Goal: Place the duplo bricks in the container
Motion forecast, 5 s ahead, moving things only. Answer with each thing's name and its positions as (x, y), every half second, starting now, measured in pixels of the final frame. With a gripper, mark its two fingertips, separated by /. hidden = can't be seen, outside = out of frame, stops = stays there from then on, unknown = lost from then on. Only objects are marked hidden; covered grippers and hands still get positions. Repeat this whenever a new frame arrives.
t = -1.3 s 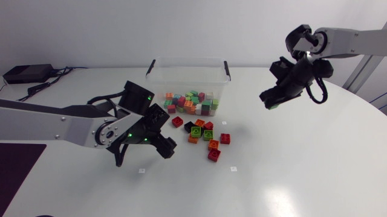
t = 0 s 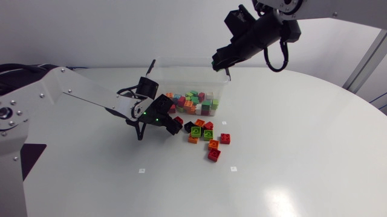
red duplo brick: (177, 122) (173, 105) (169, 88) (164, 71) (166, 64) (167, 72) (167, 97) (166, 98) (166, 98) hidden hidden
robot's left gripper: (172, 121)/(183, 130) (177, 124)/(181, 128) (166, 112)/(172, 117) (162, 74)/(169, 78) (162, 65)/(169, 67) (164, 65)/(172, 67) (149, 63)/(169, 69) (148, 90)/(167, 106) (171, 129)/(180, 150) (184, 128)/(189, 147) (190, 129)/(193, 147)
robot's right gripper: (213, 71)/(220, 68) (203, 72)/(210, 69) (196, 74)/(211, 69) (209, 82)/(227, 76) (218, 120)/(236, 111) (226, 136)/(238, 121) (228, 150)/(235, 132) (228, 151)/(232, 134) (227, 151)/(230, 136) (226, 148)/(227, 140) (233, 146)/(234, 139)

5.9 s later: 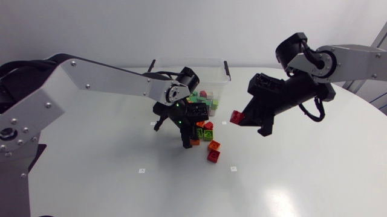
red duplo brick: (237, 118) (226, 81) (219, 88) (213, 95) (207, 101) stops
lime green duplo brick: (198, 133) (189, 133) (185, 109) (181, 85) (177, 69) (179, 80) (180, 92) (181, 96) (181, 96) (181, 96) hidden
dark red duplo brick: (213, 156) (213, 156) (213, 156) (213, 156) (213, 156) (213, 156) (213, 156) (213, 156) (212, 157) (220, 158) (231, 161)
robot's left gripper: (196, 134)/(196, 141) (187, 134)/(188, 141) (176, 116)/(178, 124) (169, 78)/(175, 84) (174, 67)/(179, 71) (167, 65)/(182, 72) (149, 73)/(167, 84) (140, 120)/(152, 140) (155, 135)/(164, 157) (170, 134)/(176, 155) (187, 135)/(188, 158)
robot's right gripper: (239, 127)/(241, 120) (226, 91)/(230, 85) (204, 75)/(209, 71) (200, 80)/(215, 69) (216, 104)/(233, 89) (216, 150)/(230, 131) (212, 171)/(224, 150) (212, 174)/(222, 156) (211, 167)/(217, 157) (218, 167)/(222, 159) (231, 174)/(235, 166)

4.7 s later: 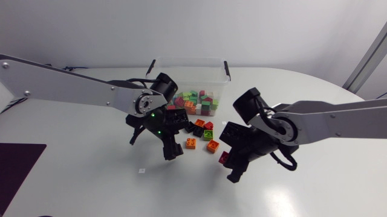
dark red duplo brick: (225, 159) (235, 162) (246, 148) (237, 108) (221, 92) (205, 76) (192, 64) (200, 91) stops
orange duplo brick: (190, 143) (190, 143) (190, 143) (189, 149) (182, 139) (175, 129) (169, 108) (172, 69) (176, 63) (176, 87) hidden
robot's left gripper: (178, 135)/(182, 157) (187, 135)/(188, 157) (191, 141)/(190, 159) (189, 149)/(188, 156) (176, 153)/(175, 162) (170, 146)/(170, 155) (167, 109)/(170, 117) (169, 70)/(175, 75) (174, 63)/(180, 66) (166, 63)/(183, 69) (150, 77)/(169, 89)
robot's right gripper: (225, 168)/(229, 161) (235, 173)/(239, 165) (245, 159)/(249, 150) (235, 119)/(240, 113) (218, 89)/(224, 85) (203, 74)/(210, 71) (190, 73)/(198, 70) (192, 80)/(211, 72) (209, 119)/(228, 107) (209, 150)/(226, 134) (207, 154)/(220, 139)

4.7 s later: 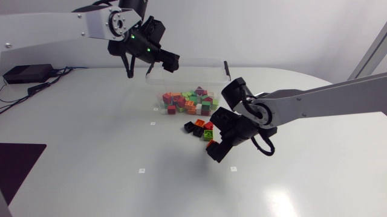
orange duplo brick: (213, 146) (216, 145) (220, 144) (226, 142) (235, 139) (238, 139) (240, 139) (242, 139) (243, 139) (239, 118) (223, 89)
black duplo brick: (189, 127) (189, 127) (189, 127) (189, 127) (189, 127) (188, 127) (188, 128) (187, 128) (185, 128) (183, 125) (181, 101)
robot's left gripper: (161, 63)/(180, 71) (149, 96)/(166, 111) (168, 126)/(182, 143) (178, 123)/(193, 137) (180, 119)/(192, 131) (179, 118)/(190, 129) (176, 120)/(190, 129) (176, 126)/(192, 131) (181, 127)/(190, 130) (176, 135)/(184, 138) (177, 103)/(186, 105)
robot's right gripper: (208, 157)/(223, 141) (207, 153)/(218, 140) (215, 150)/(219, 145) (224, 147)/(229, 141) (232, 144)/(237, 137) (235, 143)/(240, 137) (235, 142)/(240, 136) (238, 145)/(243, 138) (238, 145)/(243, 139) (237, 130)/(243, 124) (219, 91)/(225, 87)

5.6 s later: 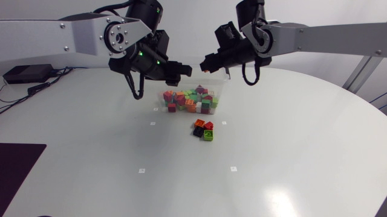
orange duplo brick: (206, 68) (203, 83) (201, 98) (201, 98) (201, 98) (201, 98) (201, 98) (201, 98) (201, 98) (201, 98) hidden
black duplo brick: (176, 78) (178, 68) (180, 58) (187, 65) (200, 92) (200, 92) (200, 92) (200, 92) (200, 92) (200, 92) hidden
lime green duplo brick: (208, 135) (208, 135) (208, 135) (208, 135) (208, 135) (207, 135) (205, 136) hidden hidden hidden (238, 147)
robot's left gripper: (171, 81)/(180, 82) (170, 64)/(179, 64) (175, 61)/(183, 61) (176, 63)/(190, 64) (164, 65)/(187, 70) (149, 102)/(170, 114) (159, 125)/(178, 141) (166, 134)/(184, 150) (167, 130)/(186, 145) (171, 129)/(189, 143) (185, 127)/(203, 139)
robot's right gripper: (202, 69)/(208, 67) (189, 71)/(204, 66) (203, 87)/(222, 80) (213, 131)/(228, 118) (211, 150)/(221, 135) (206, 148)/(214, 134) (205, 147)/(210, 137) (205, 145)/(211, 137) (201, 140)/(206, 134) (208, 144)/(212, 138) (228, 148)/(233, 142)

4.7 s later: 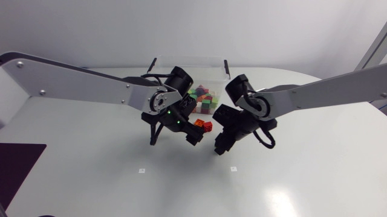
lime green duplo brick: hidden (238, 147) (245, 143) (249, 142) (246, 123) (226, 93) (212, 78) (200, 78) (189, 92) stops
black duplo brick: hidden (197, 131) (197, 131) (197, 131) (190, 135) (184, 110) (177, 89) (174, 73) (177, 67) (182, 90) (182, 96)
robot's left gripper: (179, 129)/(197, 142) (187, 127)/(203, 137) (190, 129)/(202, 136) (191, 131)/(201, 136) (189, 135)/(196, 138) (178, 110)/(186, 113) (172, 90)/(181, 92) (166, 70)/(174, 71) (171, 65)/(179, 65) (174, 64)/(187, 65) (159, 57)/(182, 59)
robot's right gripper: (216, 148)/(221, 143) (233, 150)/(238, 144) (240, 147)/(245, 140) (244, 145)/(250, 139) (243, 126)/(249, 120) (221, 91)/(228, 88) (209, 70)/(216, 68) (197, 72)/(212, 67) (208, 86)/(227, 79) (207, 122)/(225, 111) (202, 134)/(220, 124)

